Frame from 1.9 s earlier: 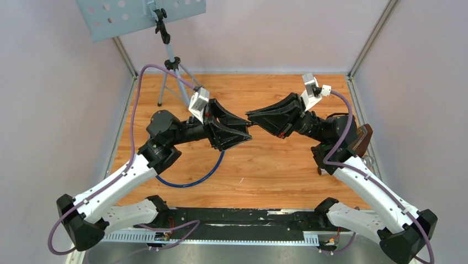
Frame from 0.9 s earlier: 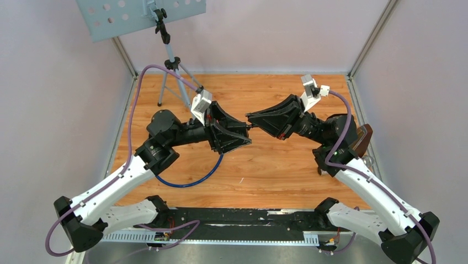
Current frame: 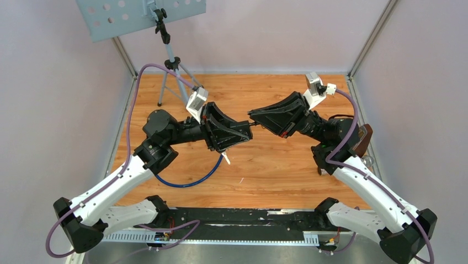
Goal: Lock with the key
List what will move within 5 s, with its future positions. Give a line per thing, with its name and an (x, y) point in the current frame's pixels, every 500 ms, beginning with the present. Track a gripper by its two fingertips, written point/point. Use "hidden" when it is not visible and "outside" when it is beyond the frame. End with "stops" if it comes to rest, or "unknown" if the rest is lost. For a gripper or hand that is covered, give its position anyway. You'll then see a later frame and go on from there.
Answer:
black padlock: (246, 128) (246, 128) (246, 128) (245, 126) (240, 123) (234, 121) (233, 126) (233, 131) (233, 127) (231, 127) (231, 130)
bunch of keys: (224, 152) (227, 146) (225, 147) (224, 146) (221, 142) (215, 140) (213, 144) (211, 146) (212, 142) (208, 145) (207, 147)
robot's left gripper: (249, 130)/(249, 138) (249, 130)/(249, 137) (250, 128)/(250, 137) (251, 128)/(251, 134) (242, 126)/(244, 129) (236, 123)/(237, 123) (235, 129)/(235, 128) (234, 131)/(235, 131) (233, 127)/(234, 130) (232, 128)/(232, 131) (232, 131)/(231, 135)
robot's right gripper: (251, 113)/(251, 111) (252, 113)/(252, 112) (252, 113)/(251, 112) (251, 112)/(250, 111) (258, 108)/(269, 96) (250, 133)/(257, 108) (245, 132)/(248, 111) (245, 133)/(245, 126) (243, 130)/(245, 119) (249, 136)/(254, 112) (244, 137)/(244, 121)

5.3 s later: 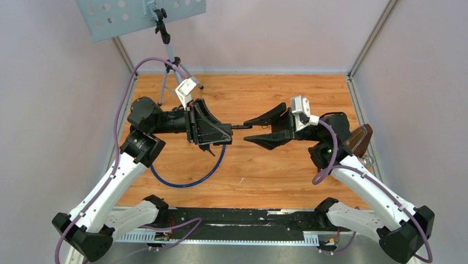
black padlock: (231, 131) (231, 131) (228, 128) (226, 124) (228, 126) (232, 130) (230, 133) (229, 128) (225, 124) (224, 120) (224, 118)
bunch of keys: (207, 148) (207, 147) (205, 144) (204, 141) (207, 141) (211, 143) (210, 146) (209, 142) (208, 139) (207, 137) (208, 135)
robot's left gripper: (232, 132)/(231, 136) (231, 131)/(230, 136) (231, 128)/(231, 133) (228, 120)/(228, 126) (232, 124)/(233, 129) (231, 128)/(233, 132) (230, 130)/(231, 134) (230, 127)/(231, 130) (228, 123)/(229, 126) (227, 120)/(229, 123) (227, 114)/(230, 117)
robot's right gripper: (244, 136)/(244, 122) (242, 130)/(242, 129) (240, 130)/(240, 129) (230, 126)/(230, 125) (232, 129)/(235, 122) (243, 133)/(247, 123) (241, 132)/(242, 129) (237, 128)/(237, 127) (230, 125)/(230, 124) (227, 120)/(228, 119) (226, 116)/(227, 116)

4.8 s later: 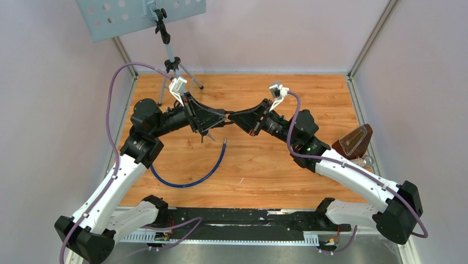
black padlock: (223, 117) (226, 118) (230, 120) (235, 131) (231, 127) (230, 125) (234, 124) (237, 123) (238, 137) (237, 144) (236, 144)
bunch of keys: (206, 135) (211, 135) (216, 136) (219, 146) (216, 145) (216, 144) hidden hidden (217, 159) (218, 161) (220, 163)
robot's left gripper: (227, 115)/(229, 118) (230, 116)/(233, 118) (233, 117)/(237, 119) (238, 130)/(241, 132) (231, 123)/(234, 123) (231, 121)/(232, 120) (228, 121)/(230, 120) (219, 116)/(228, 125) (233, 128)/(237, 142) (236, 143)/(236, 151) (236, 148)/(236, 155)
robot's right gripper: (225, 118)/(226, 118) (227, 117)/(228, 117) (233, 118)/(234, 118) (245, 127)/(249, 125) (247, 124)/(251, 125) (235, 119)/(236, 119) (231, 120)/(231, 121) (241, 119)/(241, 118) (242, 128)/(243, 127) (236, 140)/(237, 139) (234, 141)/(234, 140)

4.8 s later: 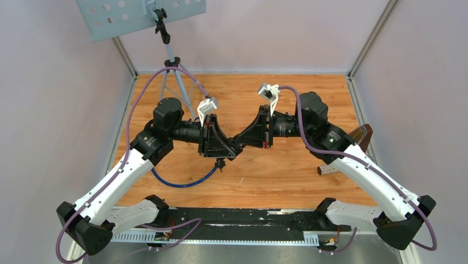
black padlock: (236, 144) (234, 143) (231, 135) (226, 117) (223, 112) (220, 112) (216, 112) (224, 112) (256, 126) (285, 151) (293, 154)
bunch of keys: (220, 163) (219, 162) (221, 156) (221, 142) (222, 138) (222, 148) (227, 164) (244, 155) (281, 147) (299, 155) (301, 155)
robot's left gripper: (236, 149)/(235, 155) (236, 150)/(236, 154) (235, 137)/(237, 140) (229, 115)/(231, 117) (229, 114)/(230, 116) (226, 113)/(226, 116) (224, 112)/(225, 115) (225, 111)/(226, 114) (257, 128)/(261, 128) (286, 155)/(290, 156) (291, 153)/(297, 154)
robot's right gripper: (235, 140)/(235, 139) (233, 141)/(233, 141) (239, 138)/(245, 126) (224, 140)/(227, 133) (214, 138)/(217, 128) (214, 132)/(214, 132) (217, 151)/(217, 150) (232, 155)/(232, 155) (289, 132)/(290, 133) (300, 149)/(301, 149) (302, 146)/(303, 147)

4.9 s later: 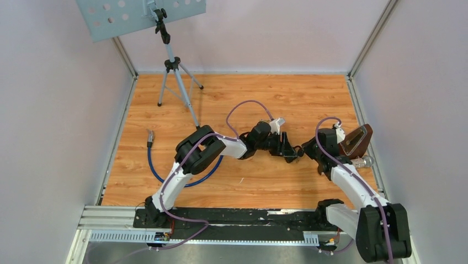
bunch of keys: (301, 154) (298, 163) (298, 163) (298, 163) hidden hidden (298, 163) (298, 163) (298, 163) (298, 163) hidden
blue cable lock: (185, 165) (185, 165) (185, 165) (185, 165) (185, 165) (188, 164) (208, 158) (222, 161) (232, 163) stops
robot's left gripper: (291, 154)/(297, 155) (282, 145)/(293, 148) (261, 122)/(279, 129) (202, 115)/(225, 117) (158, 127)/(182, 125) (156, 129)/(181, 128) (167, 140)/(191, 138) (169, 156)/(190, 150) (174, 158)/(192, 151) (179, 151)/(189, 146) (186, 147)/(187, 147)
robot's right gripper: (302, 145)/(303, 146) (300, 152)/(304, 157) (296, 139)/(306, 148) (247, 141)/(255, 144) (221, 147)/(230, 148) (225, 147)/(226, 147) (257, 135)/(258, 135) (281, 142)/(282, 142) stops

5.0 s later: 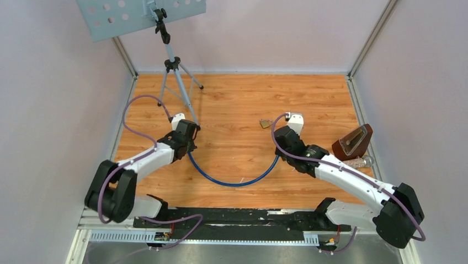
blue cable lock: (233, 163) (227, 162) (224, 158) (220, 156) (217, 157) (212, 158) (208, 158) (213, 160) (216, 160) stops
robot's left gripper: (187, 145)/(187, 145) (196, 131)/(196, 131) (206, 125)/(206, 125) (215, 125)/(216, 125) (221, 128)/(221, 129) (219, 129)/(219, 130) (219, 131)/(220, 132) (222, 134)/(222, 134) (222, 137)/(223, 137) (221, 140)/(221, 141) (222, 142)/(223, 142)
robot's right gripper: (279, 144)/(280, 144) (258, 140)/(259, 139) (244, 141)/(245, 140) (233, 138)/(234, 138) (228, 141)/(229, 140) (226, 142)/(226, 141) (225, 144)/(226, 143) (229, 144)/(229, 144) (230, 146)/(231, 145) (228, 148)/(231, 146) (229, 157)/(235, 152)

